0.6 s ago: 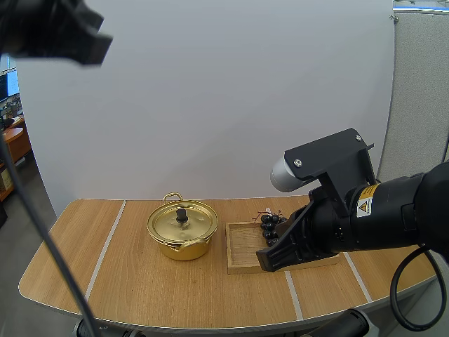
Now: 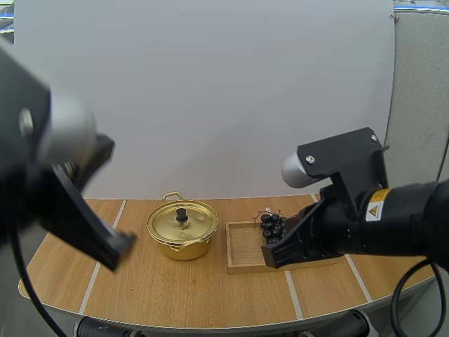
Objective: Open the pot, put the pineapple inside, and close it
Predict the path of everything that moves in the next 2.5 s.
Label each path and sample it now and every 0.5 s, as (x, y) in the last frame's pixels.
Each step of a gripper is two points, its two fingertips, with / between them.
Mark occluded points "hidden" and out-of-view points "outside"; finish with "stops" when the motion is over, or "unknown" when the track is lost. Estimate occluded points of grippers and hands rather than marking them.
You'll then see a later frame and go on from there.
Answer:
left gripper: (126, 251)/(109, 147) (147, 249)/(112, 167) (155, 223)/(109, 171) (162, 242)/(121, 195) (170, 267)/(132, 229) (173, 277)/(135, 240)
right gripper: (269, 256)/(289, 225) (277, 243)/(303, 204) (274, 220)/(307, 182) (265, 241)/(300, 206) (261, 271)/(292, 240) (259, 284)/(289, 253)

